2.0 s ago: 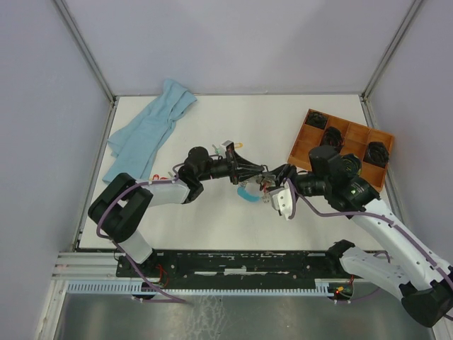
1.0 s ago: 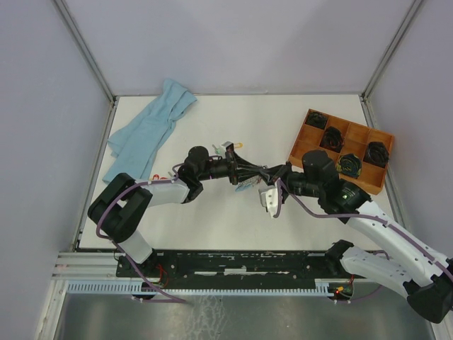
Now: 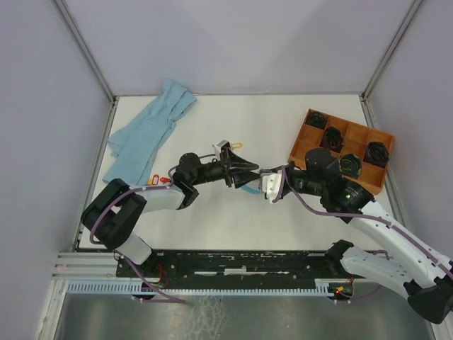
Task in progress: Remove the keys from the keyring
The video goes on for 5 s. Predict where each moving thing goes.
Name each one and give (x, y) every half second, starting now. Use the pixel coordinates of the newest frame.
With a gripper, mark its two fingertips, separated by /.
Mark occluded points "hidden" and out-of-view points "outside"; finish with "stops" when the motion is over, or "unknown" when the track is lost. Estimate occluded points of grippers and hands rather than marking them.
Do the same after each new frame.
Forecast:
large metal keyring with blue handle and keys: (256, 184) (259, 187) (258, 197) (265, 207) (266, 206) (261, 205) (262, 203) (264, 199) (264, 200) (264, 199) (263, 195)
robot's left gripper: (260, 175)/(259, 167) (242, 190)/(241, 188) (233, 179)/(242, 200) (254, 175)/(258, 195) (265, 183)/(265, 196) (268, 190)/(268, 190) (265, 185)/(265, 185) (264, 180)/(264, 180) (264, 181)/(264, 181) (266, 187)/(266, 187) (265, 176)/(265, 176)
robot's right gripper: (261, 171)/(261, 171) (264, 175)/(264, 175) (263, 176)/(263, 176) (264, 183)/(264, 183) (264, 184)/(264, 184) (263, 184)/(263, 184) (267, 181)/(267, 168) (262, 178)/(262, 172) (258, 176)/(258, 176) (258, 181)/(258, 181) (270, 181)/(270, 169)

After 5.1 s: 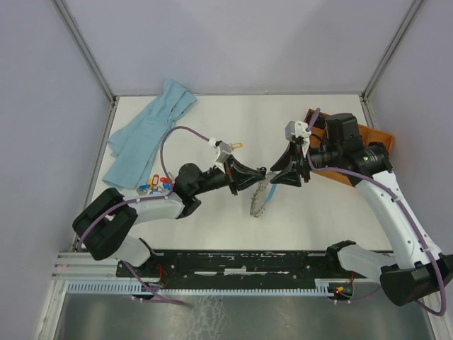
large metal keyring with blue handle and keys: (263, 195) (270, 147) (257, 133) (260, 139) (264, 146) (269, 150) (270, 152) (269, 149) (267, 147) (268, 150) (268, 153)
robot's left gripper: (265, 175)/(265, 175) (275, 123)/(275, 123) (269, 105)/(269, 105) (271, 114)/(271, 114) (272, 116)/(272, 116) (275, 119)/(275, 119) (277, 122)/(277, 122) stops
robot's right gripper: (270, 180)/(270, 170) (270, 169)/(270, 164) (278, 141)/(279, 137) (271, 137)/(272, 134) (274, 130)/(276, 127) (275, 129)/(277, 126) (274, 133)/(275, 130) (273, 143)/(274, 139) (275, 143)/(277, 135) (274, 145)/(275, 136) (273, 151)/(273, 142)

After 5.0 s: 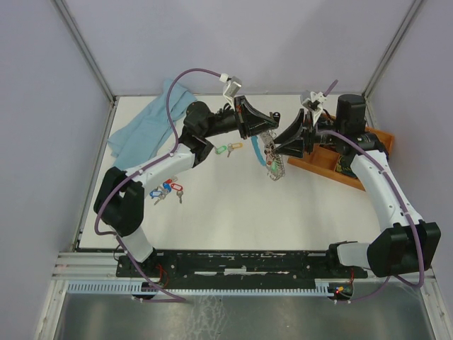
robot's left gripper: (278, 123)/(278, 123) (278, 122)/(278, 122) (278, 122)/(278, 122) (281, 125)/(281, 125) (281, 126)/(281, 126) (283, 128)/(283, 128) (284, 130)/(284, 130) (285, 131)/(285, 131) (286, 131)/(286, 131) (286, 128)/(285, 133) (266, 125)/(267, 128)
robot's right gripper: (273, 150)/(273, 141) (276, 150)/(276, 141) (276, 145)/(277, 137) (276, 143)/(278, 136) (278, 144)/(280, 136) (280, 145)/(282, 137) (281, 145)/(282, 137) (281, 140)/(281, 139) (280, 141)/(280, 141) (276, 140)/(276, 140) (275, 131)/(275, 131)

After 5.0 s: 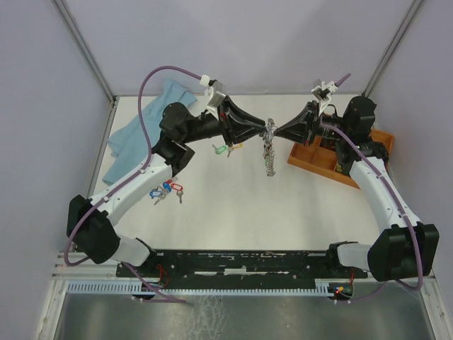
large metal keyring with blue handle and keys: (269, 147) (271, 145) (271, 145) (271, 147) (271, 148) (272, 148) (278, 145) (271, 149) (269, 150) (270, 151) (273, 147)
robot's left gripper: (266, 124)/(267, 128) (266, 134)/(267, 137) (263, 133)/(264, 141) (265, 133)/(265, 138) (264, 138)/(261, 146) (271, 143)/(267, 150) (269, 137)/(271, 143) (269, 136)/(270, 142) (271, 136)/(270, 139) (272, 141)/(270, 144) (267, 140)/(267, 145)

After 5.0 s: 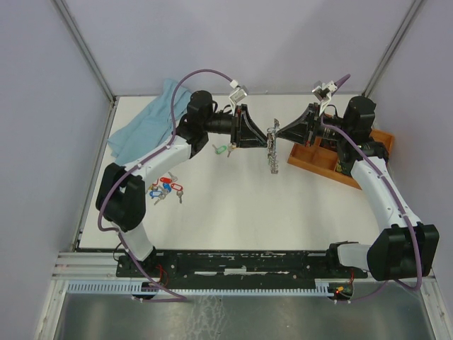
large metal keyring with blue handle and keys: (273, 147) (274, 149) (273, 150) (272, 148) (272, 149) (270, 149) (269, 150) (269, 152) (266, 151) (260, 153) (259, 158)
robot's left gripper: (267, 140)/(267, 145) (269, 135)/(268, 140) (269, 136)/(269, 139) (269, 137)/(269, 141) (272, 140)/(272, 140) (272, 143)/(272, 143) (270, 144)/(270, 144) (267, 144)/(267, 144) (263, 136)/(263, 136) (261, 137)/(261, 137) (261, 140)/(261, 140)
robot's right gripper: (277, 132)/(277, 132) (277, 133)/(277, 133) (277, 133)/(277, 133) (277, 133)/(277, 133) (277, 133)/(277, 133) (277, 133)/(277, 133) (279, 136)/(279, 136) (279, 140)/(279, 140) (277, 134)/(277, 134) (274, 135)/(274, 135) (273, 144)/(276, 135)

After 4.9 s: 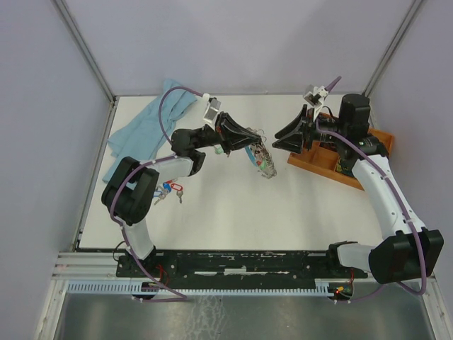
large metal keyring with blue handle and keys: (260, 154) (256, 168) (254, 171) (254, 167) (254, 166) (254, 167) (255, 168) (255, 170) (254, 171) (253, 169) (256, 167)
robot's left gripper: (261, 138)/(261, 138) (258, 154)/(258, 154) (254, 160)/(254, 160) (255, 158)/(255, 158) (255, 157)/(255, 157) (255, 158)/(255, 158) (255, 159)/(255, 159) (256, 161)/(256, 161) (255, 162)/(255, 162) (256, 164)/(256, 164) (257, 165)/(257, 176)
robot's right gripper: (273, 143)/(276, 135) (273, 142)/(275, 136) (267, 147)/(269, 142) (265, 149)/(266, 144) (261, 150)/(262, 146) (259, 153)/(260, 149) (259, 152)/(260, 149) (259, 153)/(260, 149) (257, 154)/(257, 150) (256, 152)/(256, 152) (260, 148)/(260, 148)

